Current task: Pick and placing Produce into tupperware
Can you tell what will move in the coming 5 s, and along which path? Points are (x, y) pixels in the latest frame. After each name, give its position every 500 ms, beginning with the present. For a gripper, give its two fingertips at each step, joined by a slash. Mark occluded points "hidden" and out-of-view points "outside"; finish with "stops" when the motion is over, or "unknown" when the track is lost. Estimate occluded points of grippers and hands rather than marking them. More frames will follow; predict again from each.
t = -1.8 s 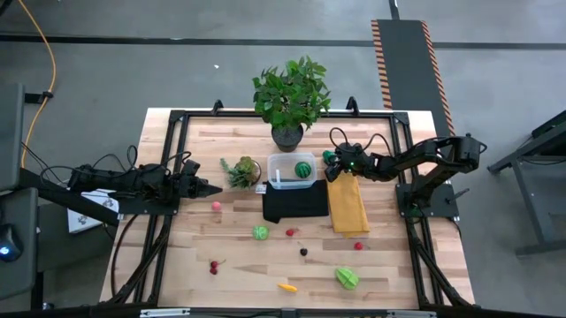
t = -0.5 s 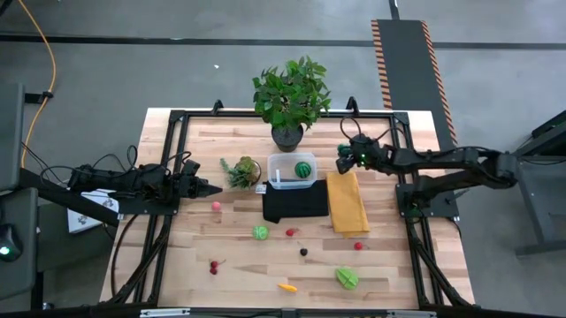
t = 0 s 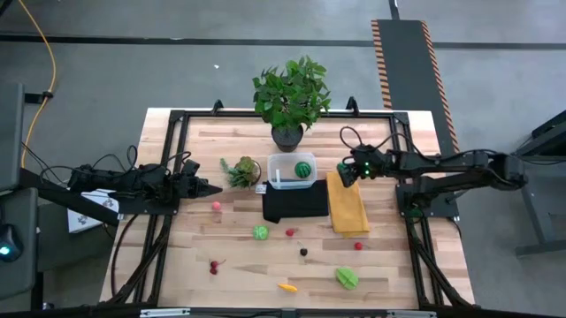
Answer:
dark green toy pepper: (343, 168) (338, 191) (325, 197) (319, 188) (319, 177) (319, 165) (308, 167) (298, 167) (294, 163) (289, 165) (288, 167)
robot's right gripper: (339, 173)/(346, 168) (334, 194)/(340, 189) (323, 201)/(327, 196) (317, 191)/(319, 186) (317, 174)/(320, 168) (315, 171)/(321, 163) (304, 172)/(312, 163) (294, 174)/(302, 166) (289, 168)/(298, 160) (284, 172)/(292, 165) (283, 172)/(291, 164)

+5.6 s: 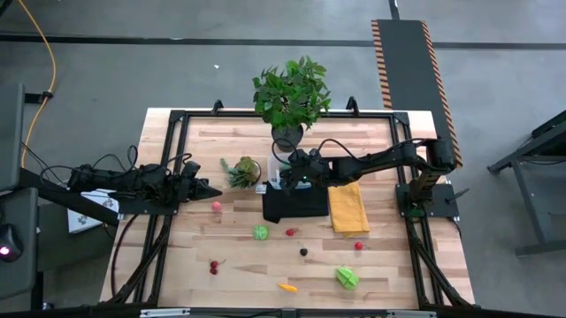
robot's left gripper: (221, 194)/(221, 194) (221, 194)/(221, 194) (221, 195)/(221, 195) (220, 197)/(220, 197) (211, 192)/(211, 192) (206, 190)/(206, 190) (199, 184)/(199, 184) (204, 192)/(204, 192) (189, 233)/(188, 233) (211, 231)/(211, 231) (211, 235)/(211, 235)
robot's right gripper: (281, 173)/(290, 163) (280, 173)/(290, 164) (281, 173)/(290, 164) (289, 196)/(295, 185) (312, 219)/(316, 207) (328, 239)/(331, 227) (331, 241)/(334, 229) (332, 241)/(335, 229) (335, 246)/(338, 233) (349, 260)/(351, 248) (360, 267)/(364, 256)

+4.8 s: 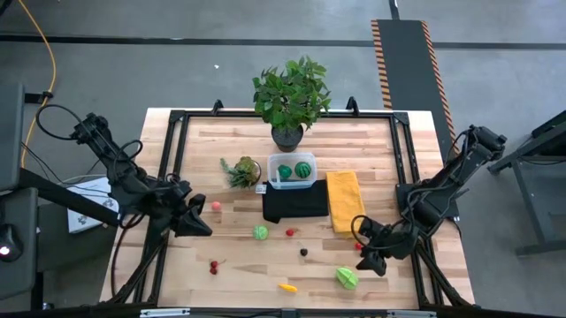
robot's left gripper: (211, 234)/(211, 234) (212, 237)/(212, 237) (210, 241)/(210, 241) (205, 249)/(205, 249) (202, 253)/(202, 253) stops
robot's right gripper: (357, 269)/(361, 258) (359, 267)/(365, 256) (348, 271)/(357, 259) (348, 280)/(358, 268) (341, 289)/(354, 272) stops

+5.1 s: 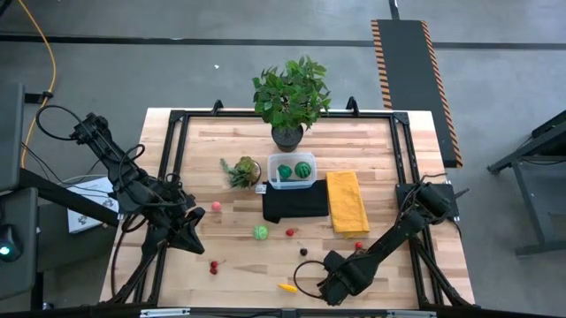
robot's right gripper: (342, 285)/(353, 271) (343, 284)/(352, 273) (343, 284)/(352, 274) (341, 284)/(350, 274) (333, 283)/(342, 273) (327, 281)/(335, 270) (320, 277)/(329, 266) (315, 261)/(324, 249) (308, 238)/(316, 226) (308, 223)/(316, 210) (313, 204)/(321, 191)

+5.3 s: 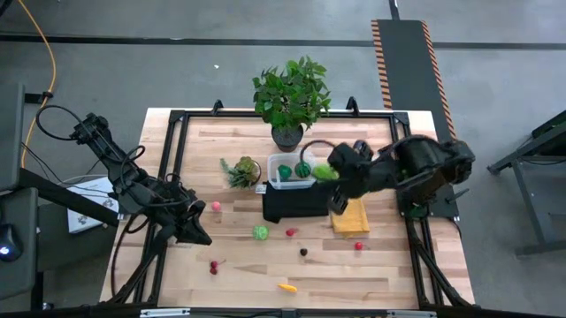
light green toy cabbage: (325, 173) (328, 155) (331, 138) (325, 143) (317, 154) (310, 165) hidden (298, 168) (292, 163) (288, 164) (286, 165)
robot's left gripper: (211, 243)/(211, 243) (217, 233)/(217, 233) stops
robot's right gripper: (320, 182)/(328, 169) (326, 156)/(334, 142) (326, 144)/(335, 131) (323, 143)/(333, 130) (310, 158)/(319, 146) (305, 173)/(314, 162) (299, 179)/(308, 169) (291, 175)/(301, 167) (287, 165)/(297, 158) (278, 169)/(288, 163) (279, 168)/(288, 162)

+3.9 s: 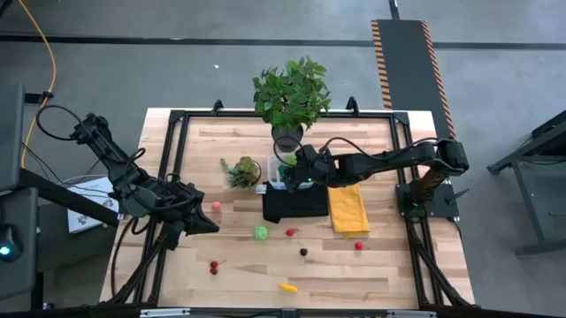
light green toy cabbage: (293, 163) (289, 164) (286, 165) hidden hidden hidden hidden (284, 180) stops
robot's left gripper: (218, 230)/(218, 230) (219, 230)/(219, 230) (219, 230)/(219, 230) (219, 230)/(219, 230) (219, 230)/(219, 230) (219, 230)/(219, 230) (218, 231)/(218, 231) (217, 233)/(217, 233) (219, 230)/(219, 230) (221, 222)/(221, 222) (225, 202)/(224, 212)
robot's right gripper: (288, 167)/(297, 160) (279, 168)/(289, 161) (279, 168)/(288, 162) (278, 168)/(289, 161) (278, 168)/(289, 161) (271, 174)/(282, 167) (262, 194)/(270, 184) (274, 237)/(278, 223) (313, 250)/(318, 235) (329, 215)/(337, 201) (351, 199)/(362, 190)

